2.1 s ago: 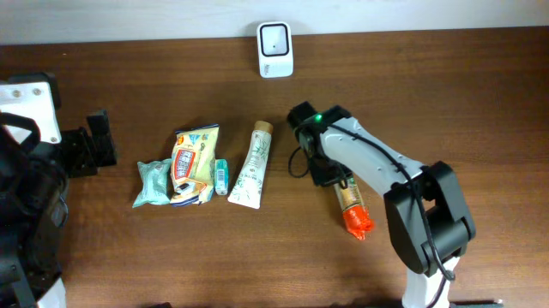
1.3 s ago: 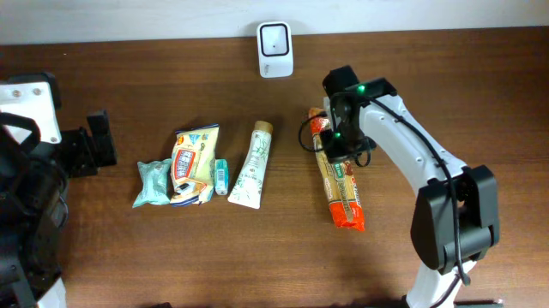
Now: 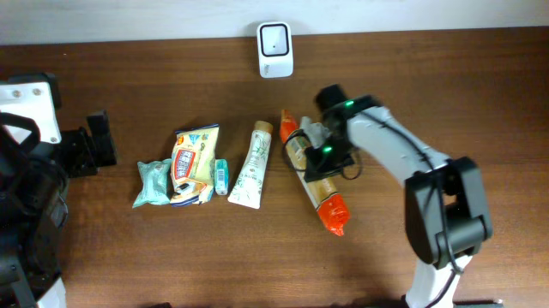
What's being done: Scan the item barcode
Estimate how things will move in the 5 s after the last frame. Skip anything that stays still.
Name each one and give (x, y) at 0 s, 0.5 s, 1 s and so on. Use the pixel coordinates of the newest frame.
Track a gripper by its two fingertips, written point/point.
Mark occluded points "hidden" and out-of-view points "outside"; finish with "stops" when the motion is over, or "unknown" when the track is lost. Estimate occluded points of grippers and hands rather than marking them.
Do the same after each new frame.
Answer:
orange spaghetti packet: (313, 173) (316, 132) (309, 83) (303, 44) (331, 54) (433, 147) (410, 149) stops
white tube with gold cap: (252, 167) (252, 167) (252, 167) (252, 167) (252, 167) (252, 167) (252, 167) (252, 167) (266, 173) (286, 178) (316, 178)
robot's right gripper: (309, 178)/(313, 176) (305, 149)/(306, 149) (307, 43)/(311, 41) (312, 44)/(314, 42) (350, 74)/(354, 72) (432, 143)/(437, 143) (403, 139)/(427, 139) (246, 147)/(275, 144) (253, 157)/(258, 157) (280, 172)/(298, 170) (295, 153)/(320, 148)

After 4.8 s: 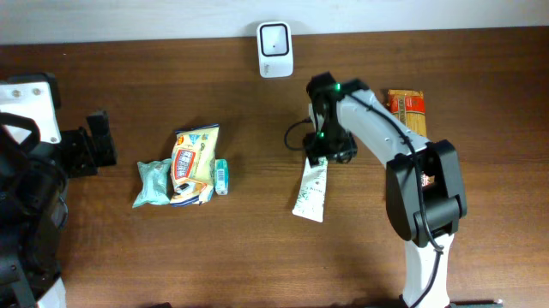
white tube with gold cap: (314, 179) (320, 178) (326, 177) (331, 176) (271, 182) (287, 177) (283, 179) (280, 180) hidden hidden hidden
robot's right gripper: (312, 165)/(335, 160) (289, 179)/(317, 173) (312, 184)/(336, 177) (330, 179)/(330, 178) (273, 185)/(273, 185) (301, 168)/(319, 169) (281, 181)/(285, 180) (270, 183)/(271, 184) (291, 136)/(291, 136) (315, 59)/(315, 59) (302, 29)/(302, 29)

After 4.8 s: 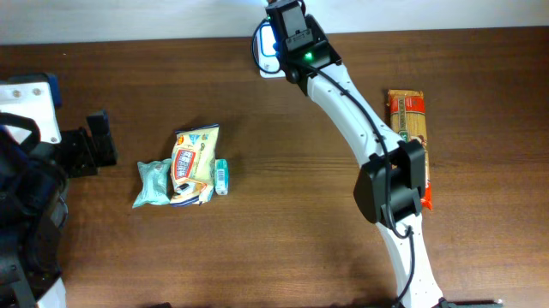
white tube with gold cap: hidden hidden (311, 61) (354, 140) (380, 164) stops
small teal tissue pack: (221, 176) (221, 176) (221, 176) (221, 176) (221, 176) (221, 176) hidden hidden (276, 169) (276, 169) (281, 147)
robot's right gripper: (302, 29)/(303, 29) (302, 44)/(302, 44) (309, 59)/(310, 59) (365, 158)/(365, 158) (315, 129)/(333, 127) (213, 173)/(237, 165) (251, 171)/(255, 169) (271, 164)/(288, 154) (295, 149)/(320, 147) (284, 178)/(299, 177) (277, 172)/(277, 172)

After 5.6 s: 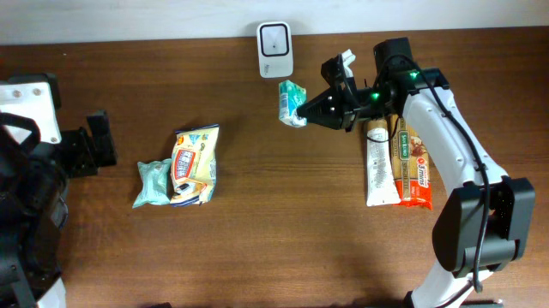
small teal tissue pack: (293, 104) hidden hidden hidden (323, 117) (347, 150) (356, 161) (356, 161) (356, 161) hidden (356, 161)
yellow snack bag: (194, 165) (194, 165) (194, 165) (194, 165) (194, 165) (194, 165) (194, 166) (194, 171) (237, 173) (290, 175) (262, 196)
robot's left gripper: (35, 123)/(104, 115) (35, 123)/(104, 115) (35, 123)/(104, 116) (35, 123)/(104, 116) (35, 123)/(104, 116) (35, 123)/(104, 116) (35, 123)/(104, 116) (35, 124)/(104, 116) (35, 124)/(104, 116) (36, 124)/(104, 116) (68, 186)/(130, 177)
robot's right gripper: (300, 114)/(300, 114) (282, 82)/(282, 82) (305, 15)/(306, 15) (285, 37)/(285, 37) (287, 57)/(287, 57) (355, 164)/(365, 162) (256, 155)/(280, 149) (186, 160)/(216, 150) (266, 133)/(267, 133) (237, 171)/(258, 153) (277, 166)/(305, 155)

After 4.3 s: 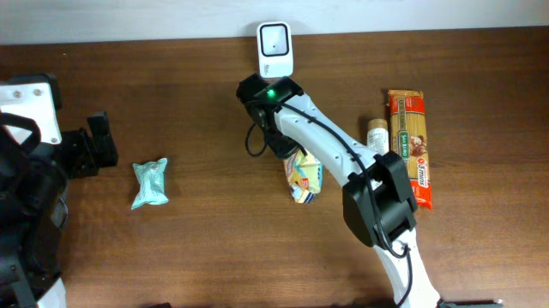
yellow snack bag: (301, 166) (273, 187) (252, 195) (262, 151) (254, 148) (247, 144) (248, 136) (284, 160) (310, 185) (313, 198) (294, 197)
robot's left gripper: (36, 124)/(104, 116) (56, 160)/(120, 151) (68, 186)/(130, 177) stops
robot's right gripper: (300, 143)/(301, 142) (253, 159)/(281, 141) (261, 200)/(278, 189) (281, 146)/(281, 146) (320, 141)/(321, 141) (238, 166)/(259, 154) (258, 124)/(293, 126) (262, 145)/(263, 145) (318, 152)/(336, 145) (295, 182)/(308, 176) (277, 163)/(310, 154)

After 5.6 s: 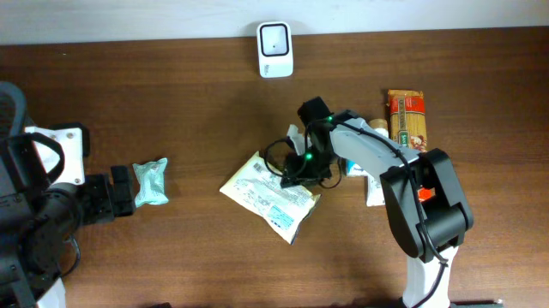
yellow snack bag: (270, 196) (253, 193) (236, 190) (256, 170) (276, 129) (296, 88) (316, 27) (324, 31) (302, 38) (324, 27) (311, 27)
robot's right gripper: (282, 187)/(295, 186) (265, 157)/(291, 148) (251, 186)/(272, 187) (272, 162)/(272, 162) (300, 104)/(300, 104) (306, 76)/(306, 76) (309, 14)/(309, 14) (318, 20)/(318, 20) (293, 37)/(293, 37) (304, 27)/(304, 27) (391, 79)/(391, 79)

